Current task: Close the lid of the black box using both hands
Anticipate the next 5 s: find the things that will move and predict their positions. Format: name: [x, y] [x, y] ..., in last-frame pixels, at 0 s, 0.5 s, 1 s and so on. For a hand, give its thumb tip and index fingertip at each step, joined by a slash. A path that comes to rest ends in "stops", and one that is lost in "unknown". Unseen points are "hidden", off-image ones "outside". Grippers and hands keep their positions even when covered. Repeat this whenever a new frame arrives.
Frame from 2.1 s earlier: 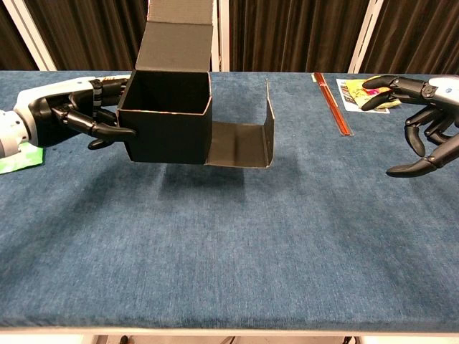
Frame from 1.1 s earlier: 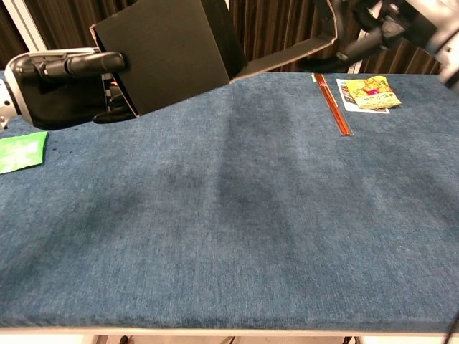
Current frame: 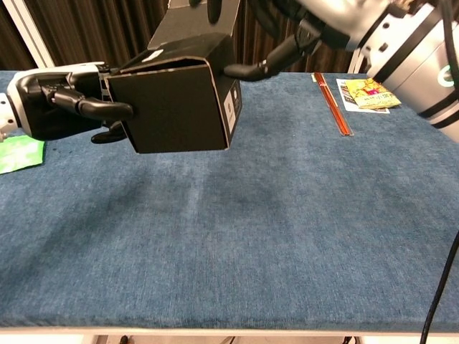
black cardboard box: [183, 87] [193, 116] [201, 134] [197, 142] [192, 143] [192, 145] [192, 147] [192, 145] [191, 142] stops
left robot hand: [133, 111]/[133, 72] [146, 144]/[155, 91] [158, 171]/[165, 116] [158, 185]/[165, 131] [156, 189]/[164, 133] [158, 191]/[165, 135] [158, 193]/[165, 137] [157, 192]/[165, 135] [157, 191]/[164, 132] [153, 192]/[161, 130] [142, 192]/[157, 126]
right robot hand: [224, 70]/[194, 2] [239, 134]/[198, 80] [245, 159]/[202, 117] [239, 172]/[198, 136] [227, 173]/[192, 142] [231, 183]/[196, 149] [229, 181]/[199, 153] [230, 178]/[199, 152] [236, 174]/[197, 141] [258, 175]/[187, 112] [283, 170]/[233, 83]

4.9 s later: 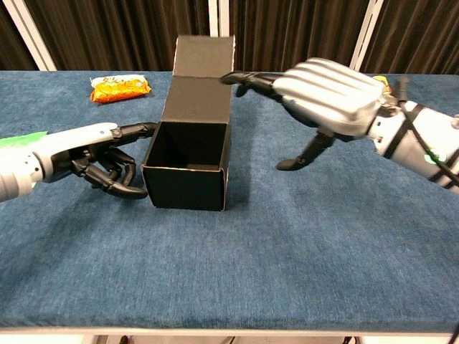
black cardboard box: [191, 141] [192, 140] [197, 137] [202, 133] [209, 116] [223, 123] [207, 147] [196, 150] [196, 150] [203, 147] [211, 143]
left robot hand: [146, 193]/[160, 127] [130, 184]/[149, 124] [161, 187]/[169, 128] [173, 181]/[174, 128] [175, 163]/[174, 106] [189, 169]/[188, 108] [182, 171]/[174, 118] [172, 183]/[173, 115] [150, 181]/[161, 119] [123, 168]/[137, 109] [116, 159]/[132, 101]
right robot hand: [277, 166]/[221, 80] [307, 182]/[279, 90] [321, 122]/[303, 25] [325, 128]/[311, 36] [295, 114]/[300, 53] [245, 80]/[233, 36] [164, 103]/[164, 54] [187, 130]/[176, 75] [193, 137]/[179, 79] [204, 149]/[187, 99] [213, 150]/[200, 113]

